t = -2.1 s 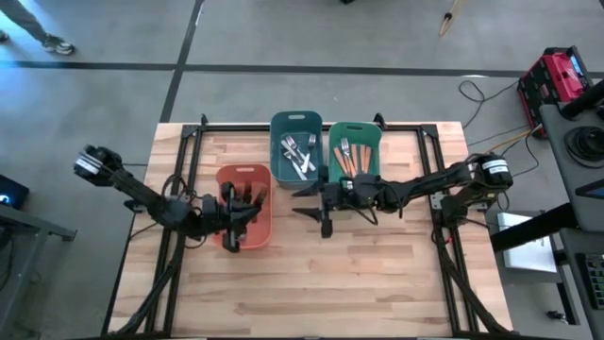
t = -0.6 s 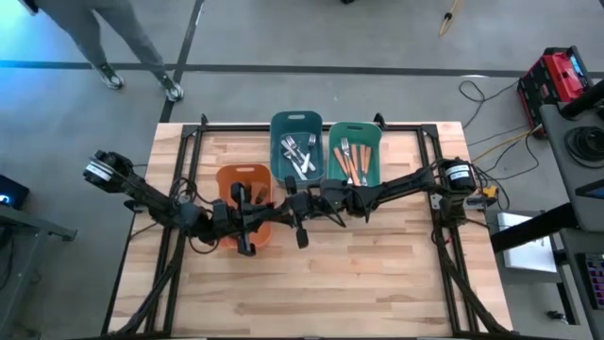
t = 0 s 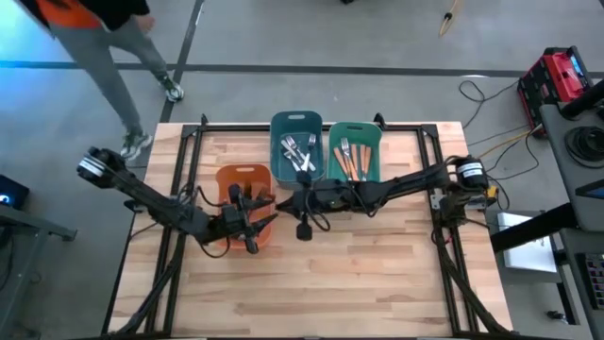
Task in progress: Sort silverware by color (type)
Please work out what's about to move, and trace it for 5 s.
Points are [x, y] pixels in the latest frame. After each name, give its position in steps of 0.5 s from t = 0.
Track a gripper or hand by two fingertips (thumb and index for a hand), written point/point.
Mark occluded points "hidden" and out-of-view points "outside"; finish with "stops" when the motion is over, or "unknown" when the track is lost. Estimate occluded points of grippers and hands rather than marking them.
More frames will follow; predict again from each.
dark metal fork: [266, 202] [266, 201] [266, 201] [266, 201] [262, 197] [250, 196] [246, 197] [245, 201] stops
human hand: [151, 21]/[146, 30] [125, 73]/[119, 84] outside [43, 251]/[32, 259] outside outside outside outside outside outside outside
robot's left gripper: [273, 203]/[277, 214] [274, 196]/[278, 208] [275, 199]/[277, 204] [276, 199]/[276, 199] [269, 191]/[269, 191] [255, 184]/[255, 184] [248, 186]/[248, 186] stops

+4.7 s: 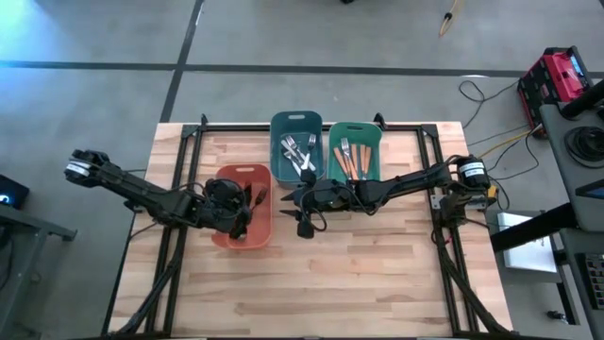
robot's right gripper: [280, 209]/[281, 200] [280, 210]/[281, 200] [280, 210]/[281, 200] [280, 210]/[281, 200] [282, 210]/[283, 201] [297, 207]/[298, 197] [306, 202]/[306, 192] stops

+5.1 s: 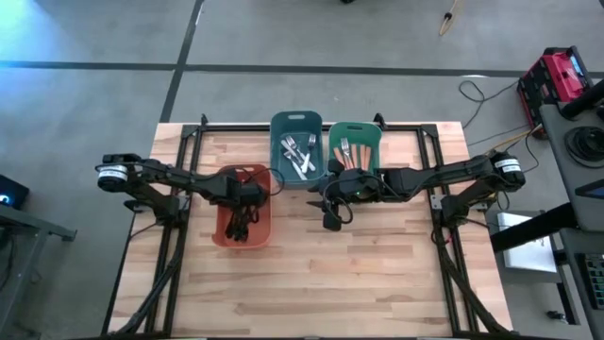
human hand: outside outside outside outside [341, 336]/[342, 331] [340, 338]/[344, 334] [333, 338]/[339, 335] [326, 338]/[329, 332] stops
robot's left gripper: [242, 198]/[242, 198] [242, 197]/[242, 197] [252, 190]/[252, 190] [262, 161]/[262, 161] [255, 137]/[255, 137] [248, 122]/[248, 122] stops
robot's right gripper: [307, 202]/[308, 192] [307, 202]/[308, 192] [308, 187]/[311, 179] [304, 138]/[304, 137] [301, 119]/[301, 119] [295, 125]/[295, 125] [290, 142]/[290, 142] [292, 147]/[292, 147] [297, 149]/[297, 149] stops

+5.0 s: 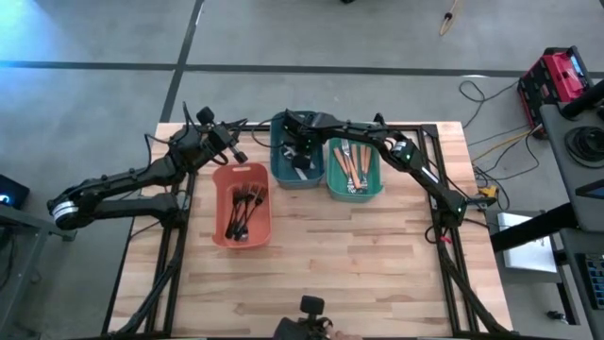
robot's right gripper: [301, 149]/[301, 149] [301, 145]/[301, 145] [304, 147]/[304, 147] [308, 138]/[308, 138] [322, 142]/[322, 142] [346, 154]/[346, 154] [347, 160]/[347, 160] [348, 163]/[348, 163] [351, 162]/[351, 162] [355, 161]/[355, 161] [356, 164]/[356, 164]

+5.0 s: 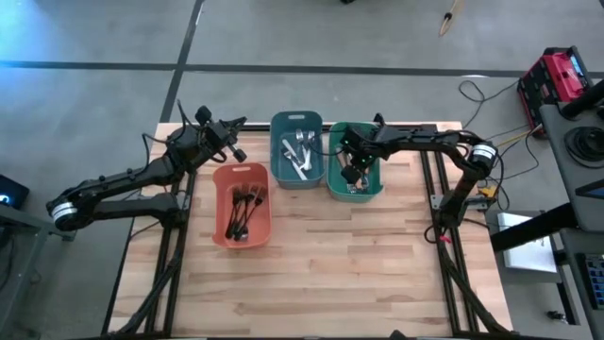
robot's right gripper: [356, 164]/[356, 164] [356, 162]/[356, 162] [357, 159]/[357, 159] [359, 162]/[359, 162] [357, 164]/[357, 164] [356, 164]/[356, 164] [354, 168]/[354, 168] [346, 161]/[346, 161] [349, 163]/[349, 163] [350, 160]/[350, 160] [344, 151]/[344, 151]

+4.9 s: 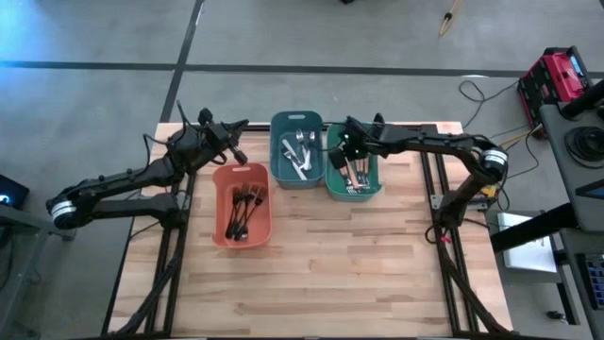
robot's left gripper: [247, 120]/[247, 120] [256, 148]/[256, 148] [242, 204]/[242, 204] [234, 203]/[234, 203] [225, 183]/[225, 183] [232, 187]/[232, 187] [237, 192]/[237, 192] [237, 185]/[237, 185] stops
robot's right gripper: [345, 152]/[345, 152] [333, 162]/[333, 162] [338, 177]/[338, 177] [349, 202]/[349, 202] [376, 204]/[376, 204] [388, 208]/[388, 208] [380, 211]/[380, 211] stops

